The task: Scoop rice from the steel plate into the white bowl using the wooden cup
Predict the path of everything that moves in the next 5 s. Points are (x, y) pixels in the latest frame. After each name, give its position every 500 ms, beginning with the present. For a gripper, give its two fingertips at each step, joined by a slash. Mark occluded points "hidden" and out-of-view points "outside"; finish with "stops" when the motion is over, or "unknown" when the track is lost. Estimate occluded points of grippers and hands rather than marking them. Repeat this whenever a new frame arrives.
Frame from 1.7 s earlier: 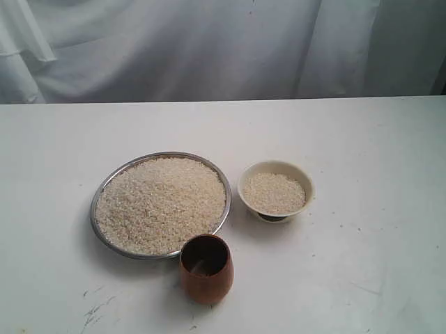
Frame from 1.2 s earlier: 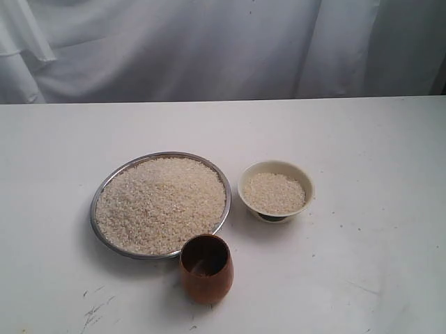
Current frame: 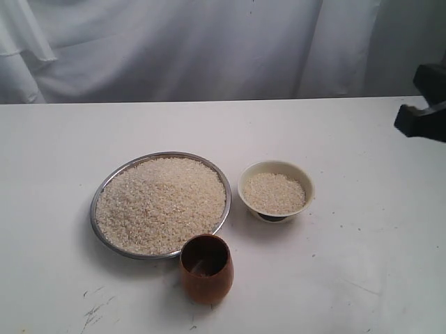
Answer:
robot's right gripper: (426, 72)/(426, 72) (363, 170)/(363, 170) (316, 220)/(316, 220) (313, 223)/(313, 223) (270, 248)/(274, 242) (250, 270)/(283, 222) (262, 259)/(295, 214) (257, 260)/(291, 216) (254, 260)/(286, 216) (260, 255)/(293, 213) (252, 274)/(284, 235)

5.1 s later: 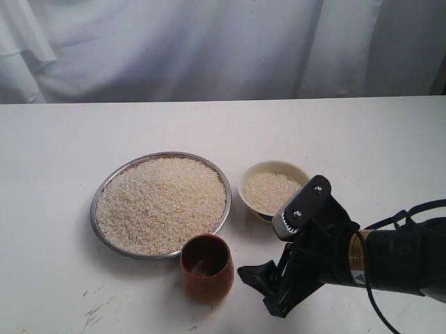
robot's right gripper: (245, 272)/(277, 232) (230, 290)/(257, 242) (222, 297)/(247, 251) (209, 298)/(233, 251) (205, 292)/(229, 248) (197, 292)/(222, 248) (197, 291)/(222, 247) (199, 290)/(221, 249) (197, 290)/(222, 247) (194, 285)/(220, 243) (196, 290)/(221, 249)

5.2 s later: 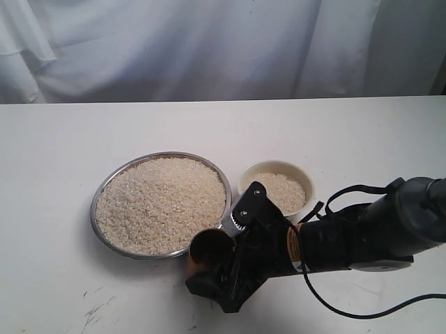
brown wooden cup: (212, 262) (214, 261) (213, 262) (213, 262) (213, 260) (217, 258) (220, 247) (222, 213) (202, 176) (193, 169) (190, 169)
robot's right gripper: (192, 284)/(218, 243) (191, 284)/(217, 245) (191, 292)/(216, 251) (190, 292)/(216, 252) (193, 288)/(217, 252) (196, 288)/(220, 250) (201, 273)/(225, 235) (208, 247)/(233, 208) (184, 197)/(209, 160) (170, 195)/(194, 162) (170, 193)/(196, 162)

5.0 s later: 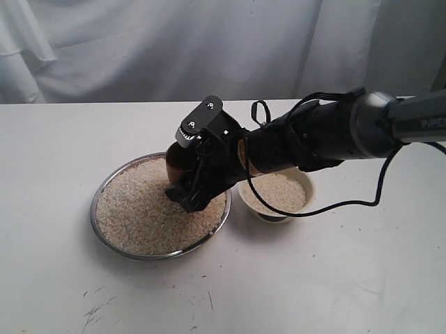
brown wooden cup: (190, 169) (188, 173) (186, 174) stops
robot's right gripper: (170, 193)/(196, 162) (169, 197)/(196, 168) (166, 192)/(192, 163) (161, 203)/(186, 172) (160, 195)/(187, 165) (159, 190)/(187, 160) (149, 173)/(178, 143) (144, 179)/(173, 150) (173, 116)/(202, 90) (215, 145)/(237, 121) (225, 180)/(243, 153)

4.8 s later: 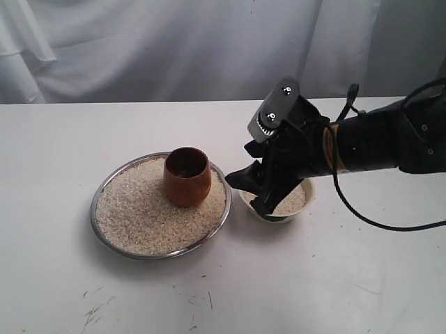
robot's right gripper: (230, 180)/(247, 150) (218, 190)/(241, 156) (198, 200)/(219, 166) (195, 195)/(215, 163) (197, 179)/(217, 152) (198, 194)/(213, 162) (202, 189)/(217, 157) (193, 195)/(209, 162) (188, 201)/(202, 168) (179, 192)/(196, 161) (169, 200)/(188, 168)

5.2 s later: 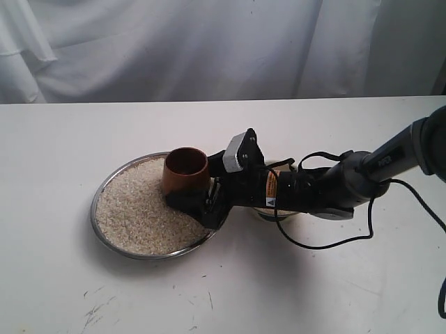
brown wooden cup: (186, 177) (185, 173) (185, 168) (195, 147) (192, 124) (176, 103) (167, 90) hidden (203, 160) (210, 168) (231, 161)
robot's right gripper: (169, 198)/(189, 167) (169, 197)/(188, 168) (166, 189)/(185, 158) (179, 171)/(201, 139) (174, 151)/(199, 123) (145, 131)/(179, 105) (146, 108)/(188, 97) (199, 137)/(218, 92) (217, 163)/(212, 114) (232, 185)/(220, 140) (254, 173)/(237, 131)

